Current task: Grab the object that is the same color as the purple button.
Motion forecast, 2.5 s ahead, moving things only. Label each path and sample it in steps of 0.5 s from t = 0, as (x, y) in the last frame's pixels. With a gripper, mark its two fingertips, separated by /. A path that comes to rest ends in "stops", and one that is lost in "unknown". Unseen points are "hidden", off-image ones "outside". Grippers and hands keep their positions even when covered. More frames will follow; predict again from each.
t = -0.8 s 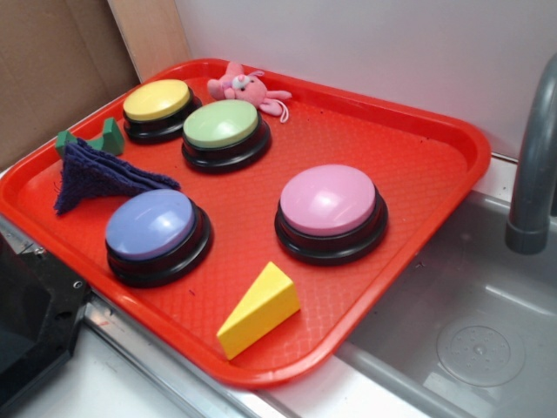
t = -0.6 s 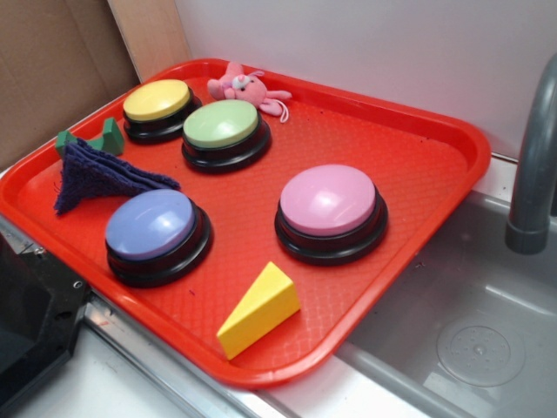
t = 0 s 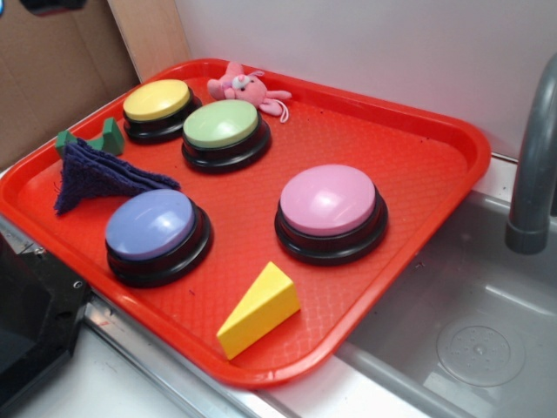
dark purple cloth: (102, 175) (102, 175) (102, 175) (102, 175) (108, 169) (113, 143)
robot's right gripper: outside/(64, 7) (58, 102)/(131, 68) (70, 165)/(128, 127) (73, 202)/(123, 166) (89, 195)/(121, 173) (109, 127)/(134, 117)

